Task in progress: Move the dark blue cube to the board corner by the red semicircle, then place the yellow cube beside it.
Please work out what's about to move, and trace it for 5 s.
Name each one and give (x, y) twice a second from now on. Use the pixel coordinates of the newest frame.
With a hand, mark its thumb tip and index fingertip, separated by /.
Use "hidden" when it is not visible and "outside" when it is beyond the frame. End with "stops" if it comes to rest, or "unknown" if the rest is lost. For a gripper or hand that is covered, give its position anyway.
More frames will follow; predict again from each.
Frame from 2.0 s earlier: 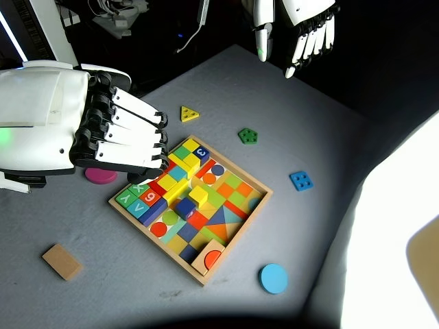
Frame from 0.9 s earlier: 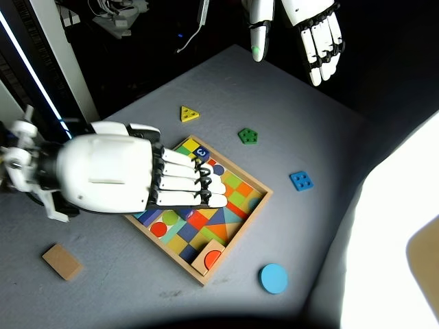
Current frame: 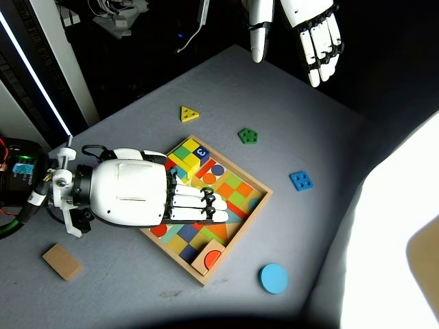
left robot hand: (167, 160)/(199, 193) (166, 162)/(197, 194) (165, 167)/(196, 200) (165, 182)/(195, 217) (166, 201)/(195, 238) (166, 206)/(195, 244) (165, 208)/(194, 247) (167, 210)/(197, 249) (178, 192)/(211, 232) (179, 171)/(211, 206) (179, 150)/(212, 180)

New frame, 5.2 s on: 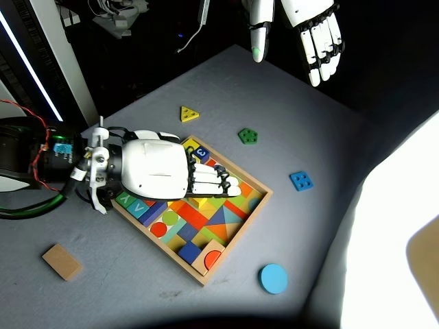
yellow cube: (198, 197) hidden hidden hidden hidden hidden hidden (201, 239) stops
left robot hand: (180, 141)/(212, 170) (181, 150)/(212, 180) (182, 159)/(213, 190) (184, 177)/(214, 211) (184, 192)/(214, 227) (183, 196)/(212, 231) (183, 201)/(213, 237) (181, 200)/(211, 239) (163, 173)/(191, 212) (144, 146)/(171, 186) (130, 124)/(155, 164)
right robot hand: (258, 60)/(315, 84) (258, 59)/(315, 84) (258, 59)/(315, 84) (258, 59)/(316, 84) (259, 59)/(316, 84) (259, 59)/(316, 84) (259, 59)/(316, 84) (259, 60)/(314, 83) (260, 60)/(302, 78) (260, 60)/(291, 74) (261, 60)/(281, 71)

